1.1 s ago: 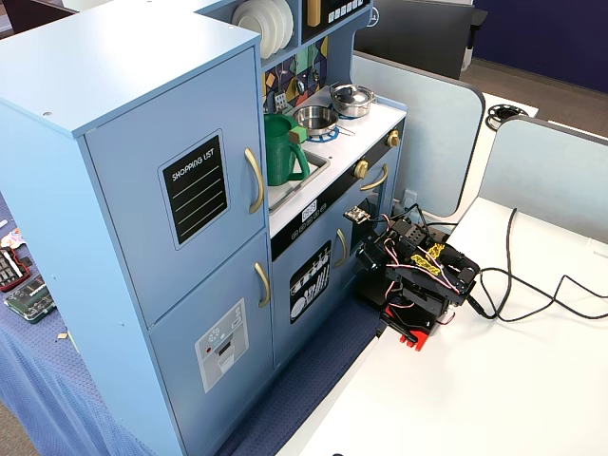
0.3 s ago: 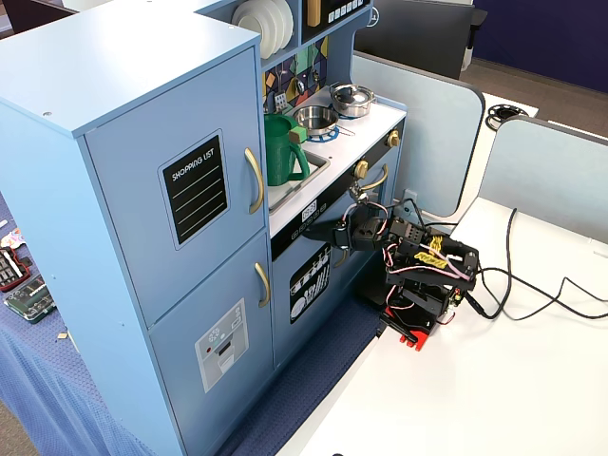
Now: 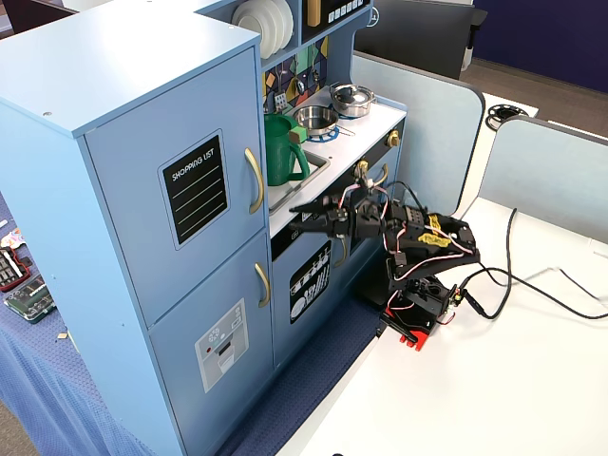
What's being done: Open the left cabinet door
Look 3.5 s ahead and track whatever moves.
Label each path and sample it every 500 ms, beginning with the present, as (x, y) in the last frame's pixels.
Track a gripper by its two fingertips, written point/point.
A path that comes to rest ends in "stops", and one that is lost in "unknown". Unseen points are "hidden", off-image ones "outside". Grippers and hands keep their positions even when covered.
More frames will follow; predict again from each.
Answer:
blue cabinet door with shopping list: (191, 186) (191, 186) (206, 195) (209, 197) (211, 200) (222, 216) (226, 229) (226, 229)
gripper: (289, 211)/(288, 217) (264, 181)/(262, 192) (264, 200)/(266, 212) (309, 198)/(313, 208) (288, 178)/(288, 178) (290, 229)/(290, 229) (286, 227)/(286, 227) (352, 259)/(351, 259)

